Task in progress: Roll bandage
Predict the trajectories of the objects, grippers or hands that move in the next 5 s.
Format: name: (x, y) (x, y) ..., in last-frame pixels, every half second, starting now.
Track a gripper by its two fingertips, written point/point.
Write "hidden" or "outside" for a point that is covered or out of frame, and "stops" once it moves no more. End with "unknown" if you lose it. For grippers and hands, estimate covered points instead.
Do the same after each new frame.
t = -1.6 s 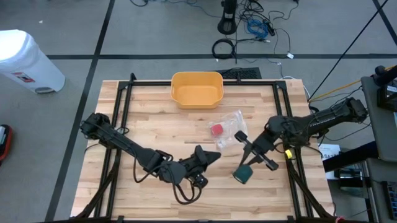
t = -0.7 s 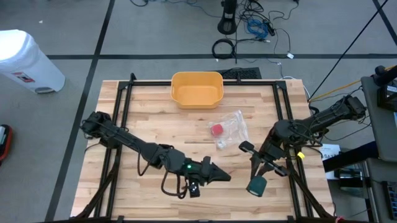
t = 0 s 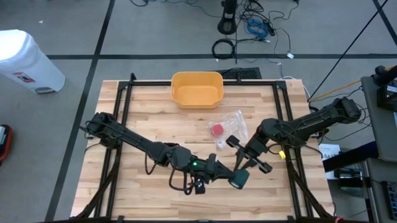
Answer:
dark green bandage roll: (239, 178) (238, 178) (237, 178) (229, 168) (221, 156) (216, 144) (213, 135) stops
robot's left gripper: (235, 176)/(234, 177) (235, 173)/(234, 174) (234, 174)/(232, 175) (232, 164)/(232, 164) (225, 144)/(224, 144) (216, 138)/(216, 138) (204, 141)/(205, 143) (204, 137)/(206, 145) (206, 138)/(208, 147) stops
robot's right gripper: (235, 174)/(234, 173) (234, 174)/(233, 172) (234, 174)/(232, 172) (226, 165)/(225, 163) (216, 148)/(215, 147) (215, 136)/(214, 134) (215, 129)/(215, 127) stops

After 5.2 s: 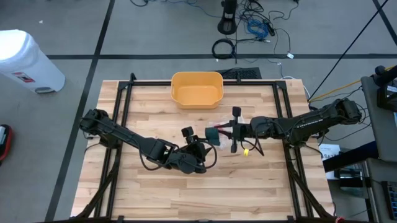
dark green bandage roll: (212, 136) (212, 137) (212, 137) (213, 137) (212, 136) (211, 138) (211, 142) (212, 145) (212, 146) (213, 147) (214, 149)
robot's left gripper: (209, 137)/(212, 146) (211, 138)/(214, 147) (215, 140)/(216, 147) (216, 146)/(216, 146) (213, 140)/(213, 140) (208, 129)/(208, 129) (211, 133)/(211, 133) (210, 134)/(210, 134) (207, 130)/(210, 136) stops
robot's right gripper: (214, 129)/(214, 127) (214, 129)/(214, 127) (214, 129)/(214, 128) (214, 129)/(214, 128) (214, 130)/(214, 129) (214, 135)/(214, 133) (214, 140)/(214, 138) (214, 143)/(214, 141) stops

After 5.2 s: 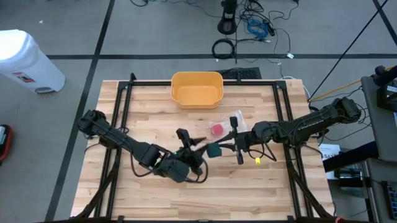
robot's left gripper: (206, 135)/(209, 141) (214, 147)/(215, 155) (213, 152)/(214, 160) (210, 155)/(211, 163) (209, 154)/(211, 162) (211, 156)/(213, 163) (213, 155)/(215, 162) (213, 149)/(215, 156) (214, 151)/(214, 152) (212, 146)/(213, 146) (211, 144)/(211, 145)

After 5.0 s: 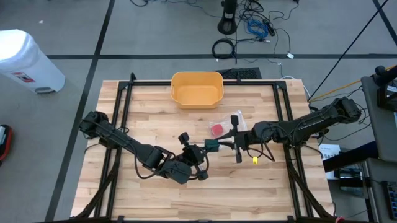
dark green bandage roll: (212, 146) (212, 148) (213, 150) (214, 154) (216, 159) (216, 161) (216, 161) (216, 159) stops
robot's left gripper: (211, 144)/(211, 145) (209, 141)/(211, 145) (207, 138)/(210, 142) (213, 156)/(213, 161) (212, 151)/(213, 156) (212, 150)/(212, 160) (214, 151)/(215, 161) (214, 154)/(215, 164) (214, 153)/(214, 163) (214, 154)/(214, 160) (216, 154)/(217, 157)
robot's right gripper: (215, 143)/(214, 141) (215, 145)/(215, 143) (215, 146)/(215, 145) (216, 150)/(216, 148) (218, 157)/(218, 155) (218, 157)/(218, 155) (218, 157)/(218, 155) (218, 153)/(217, 152) stops

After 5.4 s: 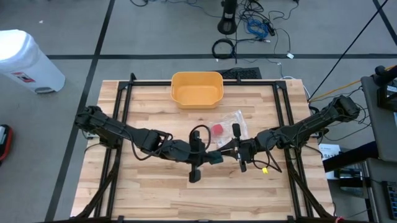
robot's left gripper: (215, 157)/(215, 158) (212, 155)/(212, 155) (211, 152)/(211, 152) (211, 150)/(211, 150) (213, 148)/(213, 148) (214, 150)/(214, 150) (213, 149)/(213, 151) (212, 144)/(213, 149) (212, 143)/(213, 149) (211, 139)/(213, 148) (212, 138)/(215, 148)

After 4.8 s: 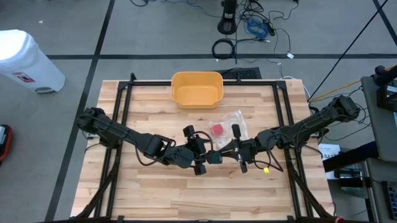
dark green bandage roll: (215, 158) (215, 159) (215, 159) (215, 159) (215, 159) (215, 159) (215, 158) (217, 161) (220, 162) (224, 163) (226, 164)
robot's left gripper: (211, 139)/(214, 148) (213, 138)/(216, 148) (216, 145)/(218, 155) (214, 141)/(216, 151) (209, 140)/(212, 150) (208, 145)/(210, 154) (207, 140)/(210, 150) (209, 142)/(211, 152) (204, 149)/(206, 159) (204, 156)/(207, 166) (213, 161)/(216, 172)
robot's right gripper: (218, 155)/(217, 153) (218, 156)/(218, 154) (218, 155)/(218, 154) (218, 155)/(218, 154) (218, 155)/(218, 154) (218, 155)/(217, 154) (218, 155)/(217, 153) (218, 156)/(218, 154) (218, 155)/(218, 153) (225, 155)/(224, 153) (230, 160)/(229, 158)

